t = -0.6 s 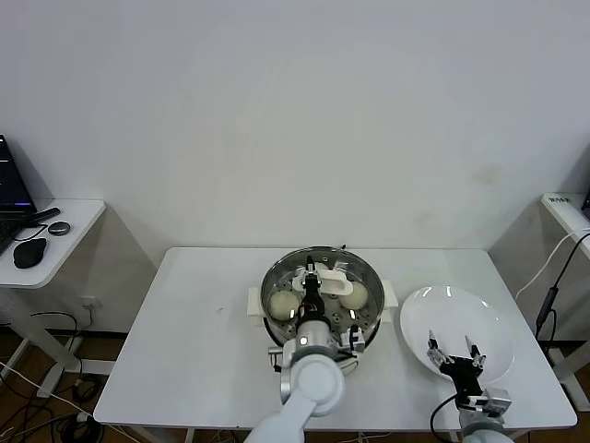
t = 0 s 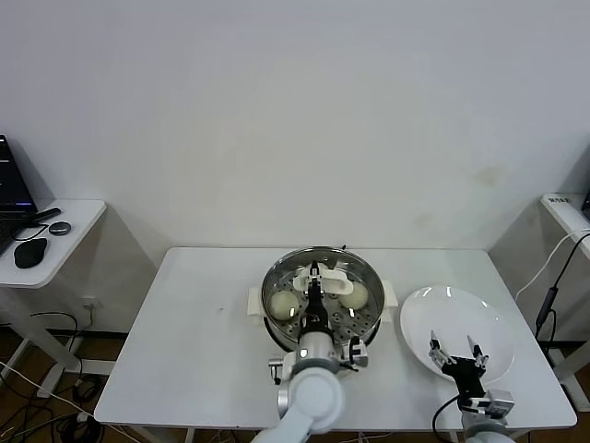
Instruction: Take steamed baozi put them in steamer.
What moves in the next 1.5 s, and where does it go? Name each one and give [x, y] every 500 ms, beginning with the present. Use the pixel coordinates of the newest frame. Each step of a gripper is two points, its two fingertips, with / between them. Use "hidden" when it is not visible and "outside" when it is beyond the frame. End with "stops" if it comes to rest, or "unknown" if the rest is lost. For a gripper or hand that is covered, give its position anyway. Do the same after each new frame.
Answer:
robot's left gripper: [316, 263]/[318, 274] [302, 263]/[314, 292] [233, 276]/[267, 301] [193, 334]/[236, 345]
robot's right gripper: [472, 336]/[437, 329] [475, 335]/[439, 329] [470, 336]/[433, 335] [464, 344]/[426, 345]

